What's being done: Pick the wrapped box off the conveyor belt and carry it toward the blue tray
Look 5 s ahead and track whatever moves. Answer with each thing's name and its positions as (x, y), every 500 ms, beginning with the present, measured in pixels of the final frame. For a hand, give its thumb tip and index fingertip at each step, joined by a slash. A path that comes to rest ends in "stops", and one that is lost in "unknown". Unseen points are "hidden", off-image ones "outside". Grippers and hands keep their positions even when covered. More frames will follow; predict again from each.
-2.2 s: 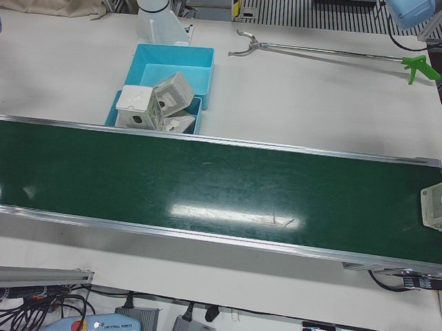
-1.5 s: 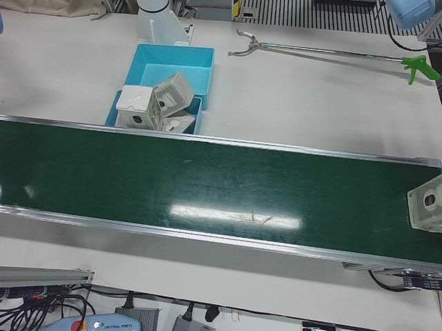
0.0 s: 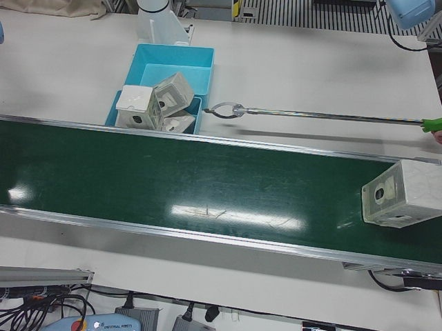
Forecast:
large plastic-wrapped white box: (405, 194) (387, 192) (370, 189) (352, 187) (334, 185) (316, 183) (298, 181) (281, 179) (264, 177) (247, 175) (229, 173)
blue plastic tray: (153, 119) (215, 121) (277, 124) (314, 114) (344, 100) (363, 91) stops
blue plastic tray: (170, 77) (170, 77) (170, 77) (170, 77) (170, 77) (170, 77) (170, 77) (169, 83) (168, 100) (167, 117) (167, 118)
reacher tool with green handle: (333, 118) (381, 106) (428, 95) (428, 80) (416, 65) (399, 52) (375, 42) (352, 47) (332, 80) (312, 113) (331, 77)
small wrapped white box: (139, 110) (209, 112) (279, 115) (325, 99) (366, 79) (392, 66) stops
small wrapped white box: (172, 94) (227, 95) (282, 96) (312, 86) (335, 72) (349, 63) stops
small wrapped white box: (175, 125) (236, 126) (296, 128) (328, 109) (353, 83) (368, 68) stops
small wrapped white box: (127, 121) (187, 121) (246, 121) (291, 115) (333, 107) (359, 103) stops
human hand: (438, 129)/(434, 136) outside outside outside outside outside outside outside outside (414, 86)/(412, 101) outside

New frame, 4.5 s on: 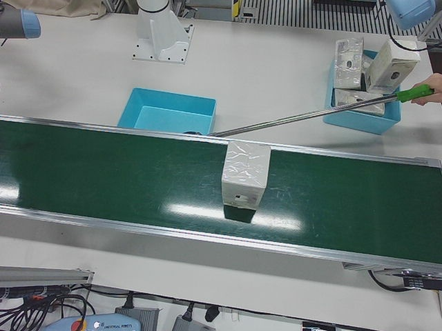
large plastic-wrapped white box: (246, 174) (228, 173) (209, 171) (192, 169) (177, 168) (161, 166) (145, 164) (129, 161) (114, 160) (98, 158) (83, 156)
blue plastic tray: (363, 91) (363, 91) (363, 91) (363, 91) (363, 92) (393, 89) (415, 82) (413, 72) (394, 75) (375, 79) (355, 82)
reacher tool with green handle: (311, 115) (332, 74) (354, 33) (358, 23) (350, 34) (347, 39) stops
small wrapped white box: (392, 66) (392, 66) (392, 66) (392, 67) (393, 67) (412, 110) (428, 144) (429, 145) (432, 150) (434, 155) (436, 160)
small wrapped white box: (349, 63) (349, 63) (349, 63) (349, 64) (350, 64) (388, 80) (414, 99) (410, 110) (410, 120) (411, 129) (412, 139)
small wrapped white box: (368, 68) (368, 68) (368, 68) (368, 68) (369, 69) (409, 71) hidden hidden hidden hidden hidden
small wrapped white box: (359, 103) (359, 103) (359, 103) (359, 103) (360, 103) (388, 114) (403, 132) (391, 147) (393, 150) (397, 151) (400, 153)
human hand: (414, 86)/(412, 101) outside outside outside (415, 54)/(412, 63) outside outside outside outside outside (428, 101)/(412, 81)

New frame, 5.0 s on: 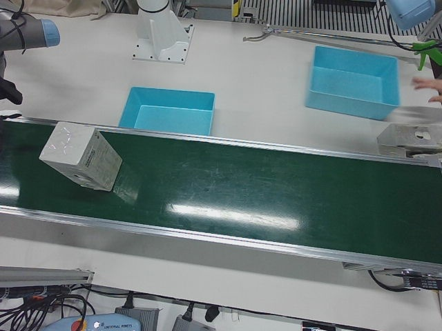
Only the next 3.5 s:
large plastic-wrapped white box: (82, 156) (67, 154) (52, 152) (45, 143) (43, 129) (75, 112) (108, 96) (129, 85)
blue plastic tray: (354, 83) (332, 79) (311, 75) (289, 72) (267, 70) (246, 71) (225, 73) (211, 74)
reacher tool with green handle: (347, 39) (370, 41) (392, 42) (393, 46) (377, 51) (364, 49) (350, 47) (342, 46)
five-fingered robot hand: (21, 114)/(0, 169) (29, 119)/(13, 174) (37, 125)/(26, 179) (44, 122)/(42, 172) (50, 113)/(60, 156) (73, 92)/(86, 139) (96, 70)/(111, 122) (112, 56)/(128, 111)
human hand: (428, 101)/(412, 81) outside outside outside outside outside outside (422, 78)/(414, 80)

